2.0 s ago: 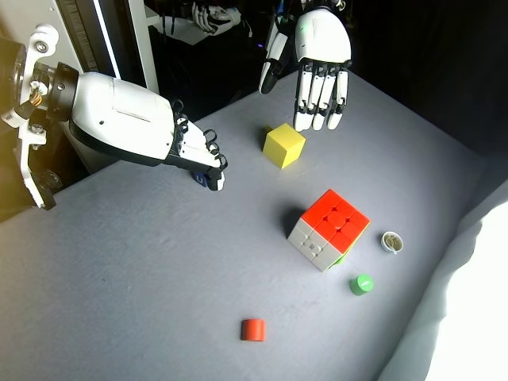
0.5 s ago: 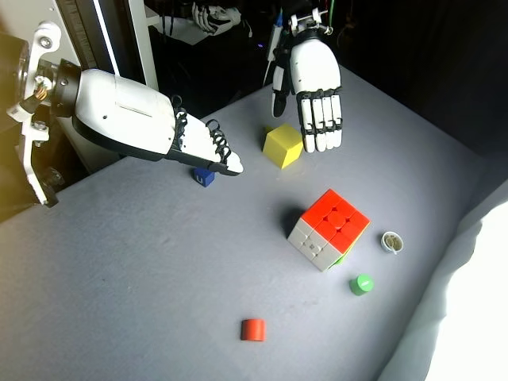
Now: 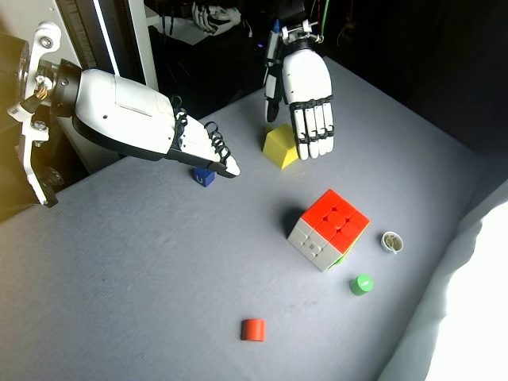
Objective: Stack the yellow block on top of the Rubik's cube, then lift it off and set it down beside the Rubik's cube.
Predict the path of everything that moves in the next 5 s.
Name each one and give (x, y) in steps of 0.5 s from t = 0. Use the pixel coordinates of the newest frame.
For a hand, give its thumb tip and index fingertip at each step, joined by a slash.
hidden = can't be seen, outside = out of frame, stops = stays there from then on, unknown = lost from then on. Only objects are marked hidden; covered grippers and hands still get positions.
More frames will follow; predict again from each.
yellow block: (284, 145) (284, 145) (284, 145) (284, 145) (282, 144) (282, 143) (294, 153) (313, 160) (329, 167) (336, 178) (334, 193)
right robot hand: (270, 121)/(304, 158) (256, 128)/(290, 167) (263, 131)/(297, 167) (267, 134)/(296, 170) (270, 132)/(291, 167) (271, 131)/(289, 162) (284, 138)/(302, 175) (303, 144)/(323, 184) (318, 150)/(340, 191) (326, 159)/(348, 203) (323, 174)/(345, 220)

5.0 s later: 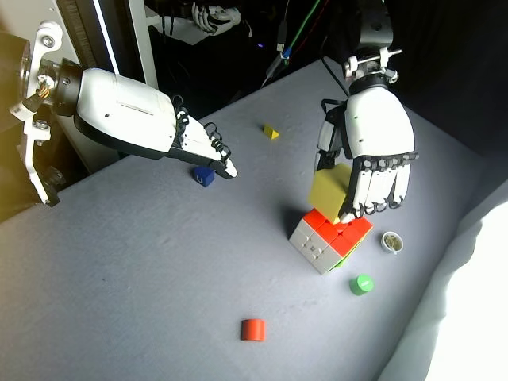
yellow block: (334, 193) (337, 204) (343, 209) stops
left robot hand: (179, 137)/(222, 160) (179, 137)/(221, 161) (179, 137)/(221, 161) (179, 137)/(222, 160) (179, 137)/(221, 160) (179, 137)/(221, 161) (180, 138)/(221, 162) (180, 140)/(221, 164) (176, 145)/(231, 179) (204, 163)/(263, 216) (217, 188)/(294, 233)
right robot hand: (323, 174)/(345, 220) (326, 184)/(349, 232) (332, 188)/(356, 238) (332, 189)/(355, 239) (330, 190)/(354, 240) (323, 197)/(361, 252) (314, 201)/(364, 256) (306, 201)/(366, 258) (303, 192)/(393, 255) (310, 180)/(418, 244) (329, 166)/(432, 220)

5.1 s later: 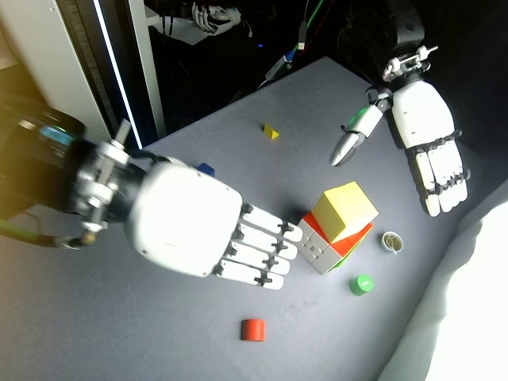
left robot hand: (218, 194)/(300, 235) (279, 195)/(362, 222) (308, 191)/(389, 212) (330, 186)/(409, 202) (345, 189)/(421, 203) (350, 198)/(423, 214) (349, 191)/(422, 207) (339, 190)/(406, 210) (339, 189)/(390, 208) (340, 187)/(373, 206) (332, 188)/(362, 208)
right robot hand: (333, 164)/(434, 214) (311, 139)/(389, 187) (302, 133)/(375, 174) (297, 132)/(369, 163) (294, 131)/(364, 156) (295, 130)/(364, 154) (299, 130)/(367, 152) stops

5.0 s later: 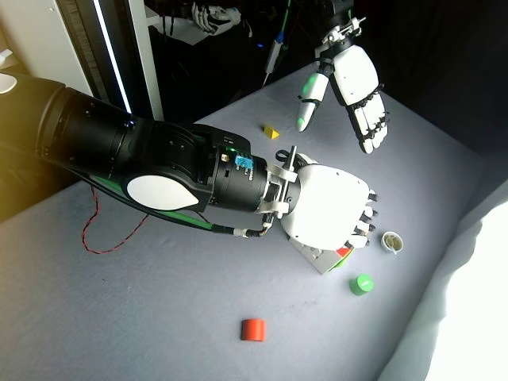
yellow block: hidden (306, 184) (269, 174) hidden hidden hidden hidden (233, 190) stops
left robot hand: (332, 188)/(362, 208) (305, 160)/(335, 175) (262, 153)/(292, 166) (242, 161)/(271, 174) (243, 175)/(272, 189) (241, 171)/(268, 185) (239, 168)/(264, 181) (238, 162)/(264, 176) (239, 148)/(280, 168) (241, 134)/(296, 159) (242, 123)/(309, 152)
right robot hand: (300, 130)/(368, 152) (304, 131)/(371, 152) (305, 131)/(371, 152) (304, 131)/(372, 152) (306, 132)/(372, 152) (306, 131)/(373, 151) (306, 131)/(373, 151) (307, 131)/(373, 151) (308, 131)/(376, 151) stops

